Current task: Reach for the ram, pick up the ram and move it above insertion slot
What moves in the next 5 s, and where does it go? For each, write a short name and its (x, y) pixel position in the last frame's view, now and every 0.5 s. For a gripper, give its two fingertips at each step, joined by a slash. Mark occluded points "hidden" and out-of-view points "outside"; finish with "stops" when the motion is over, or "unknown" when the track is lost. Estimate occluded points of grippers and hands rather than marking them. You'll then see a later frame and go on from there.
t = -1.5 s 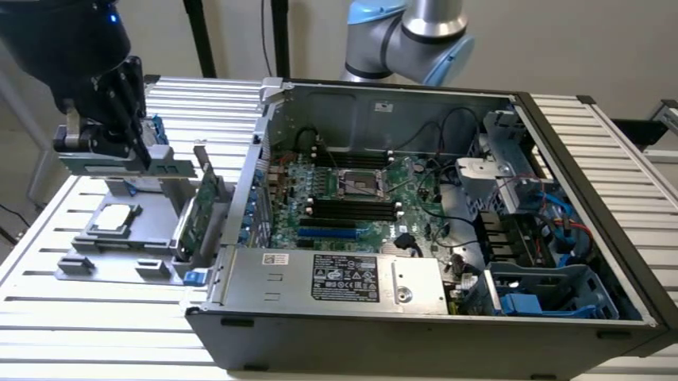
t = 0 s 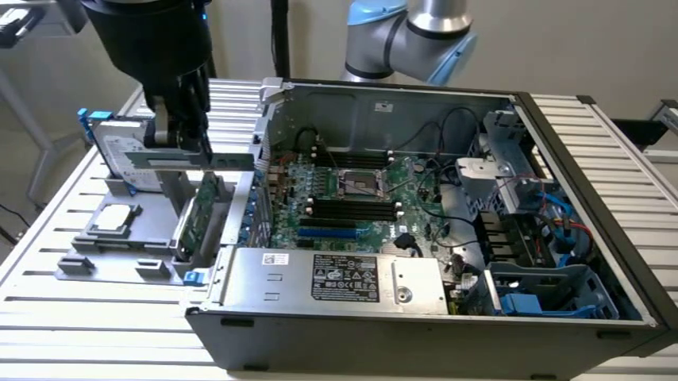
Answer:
green RAM stick: (191, 161) (212, 160) (233, 158) (251, 155) (268, 152) (284, 148) (300, 144) (315, 140) (324, 134) (332, 128) (341, 123)
gripper: (211, 159)/(211, 161) (233, 158)/(233, 160) (254, 157)/(254, 159) (276, 156)/(275, 158) (295, 154)/(295, 156) (311, 151)/(312, 153) (324, 146)/(324, 148) (335, 140)/(335, 142) (343, 133)/(344, 135) (351, 126)/(351, 128) (358, 122)/(358, 123)

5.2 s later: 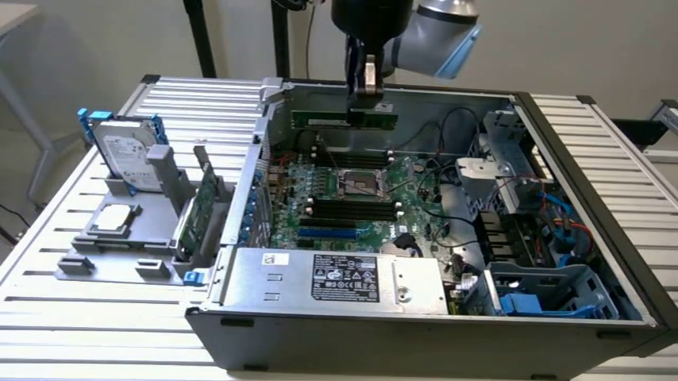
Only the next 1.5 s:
green RAM stick: (344, 121) (349, 119) (353, 116) (358, 114)
gripper: (360, 120)/(360, 122) (366, 118)/(366, 120) (370, 117)/(371, 119) (373, 115)/(373, 117)

